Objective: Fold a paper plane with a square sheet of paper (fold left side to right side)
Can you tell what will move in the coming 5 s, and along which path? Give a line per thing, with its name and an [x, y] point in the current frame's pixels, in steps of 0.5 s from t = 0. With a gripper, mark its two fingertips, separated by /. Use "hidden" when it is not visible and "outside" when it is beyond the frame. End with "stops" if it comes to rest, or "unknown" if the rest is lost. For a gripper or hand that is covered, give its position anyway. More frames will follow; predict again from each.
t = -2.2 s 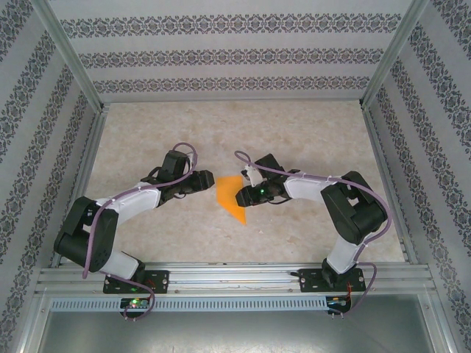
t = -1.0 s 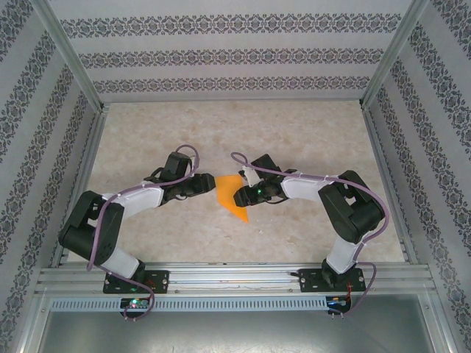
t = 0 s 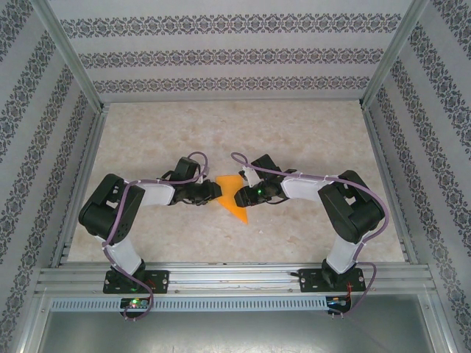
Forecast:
robot's left gripper: [219, 197]/[222, 195] [221, 192]/[222, 192] [223, 188]/[223, 188] [223, 188]/[224, 188] [225, 189]/[225, 189] [222, 189]/[224, 188] [217, 183]/[222, 179] [211, 182]/[217, 177] [222, 193]/[228, 189] [226, 193]/[232, 189] [229, 192]/[234, 188]
robot's right gripper: [237, 202]/[244, 200] [236, 199]/[246, 196] [228, 214]/[238, 206] [231, 215]/[241, 208] [230, 211]/[236, 207] [233, 207]/[233, 207] [240, 207]/[240, 207] [242, 203]/[242, 203] stops

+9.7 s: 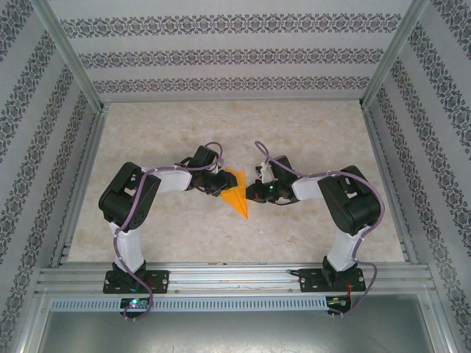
robot's left gripper: [230, 190]/[237, 187] [230, 190]/[237, 187] [230, 190]/[237, 187] [230, 190]/[238, 186] [230, 189]/[239, 184] [230, 186]/[237, 183] [240, 185]/[243, 183] [240, 188]/[242, 187] stops
robot's right gripper: [245, 196]/[245, 196] [245, 196]/[245, 196] [245, 196]/[245, 196] [245, 197]/[245, 197] [245, 197]/[245, 197] [245, 197]/[245, 197] [245, 197]/[245, 197] [244, 197]/[245, 197] [244, 197]/[246, 197] [244, 197]/[246, 197] [247, 188]/[252, 190]

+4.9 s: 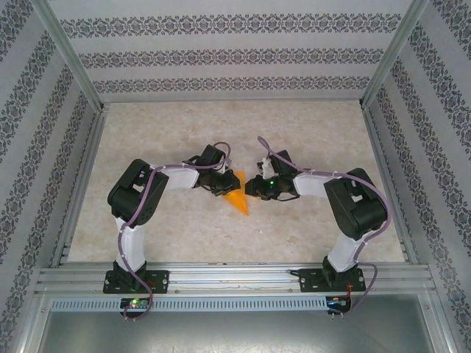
robot's right gripper: [245, 192]/[249, 194] [247, 201]/[248, 201] [241, 209]/[241, 209] [241, 207]/[241, 207] [243, 211]/[243, 211] [243, 212]/[243, 212] [243, 214]/[243, 214] [243, 215]/[244, 215] [248, 224]/[248, 224] [247, 209]/[247, 209] [243, 205]/[243, 205]

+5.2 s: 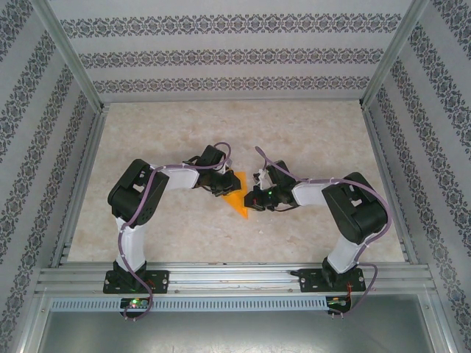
robot's left gripper: [238, 191]/[240, 190] [238, 191]/[240, 190] [238, 186]/[242, 185] [239, 189]/[242, 188] [244, 195]/[246, 195] [241, 197]/[243, 196] [240, 197]/[242, 196] [238, 191]/[240, 190] [236, 184]/[238, 183] [234, 175]/[236, 174] [234, 166]/[235, 165]

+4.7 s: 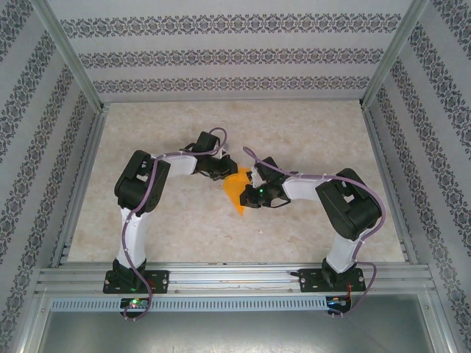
robot's left gripper: [235, 173]/[237, 172] [233, 165]/[235, 164] [230, 157]/[232, 156] [229, 160]/[231, 160] [240, 177]/[242, 176] stops
robot's right gripper: [242, 206]/[242, 206] [242, 206]/[242, 206] [243, 205]/[243, 205] [246, 207]/[246, 207] [247, 207]/[247, 207] [247, 204]/[247, 204] [240, 194]/[240, 194] [240, 192]/[240, 192] [241, 195]/[241, 195] [242, 199]/[242, 199] [245, 205]/[245, 205]

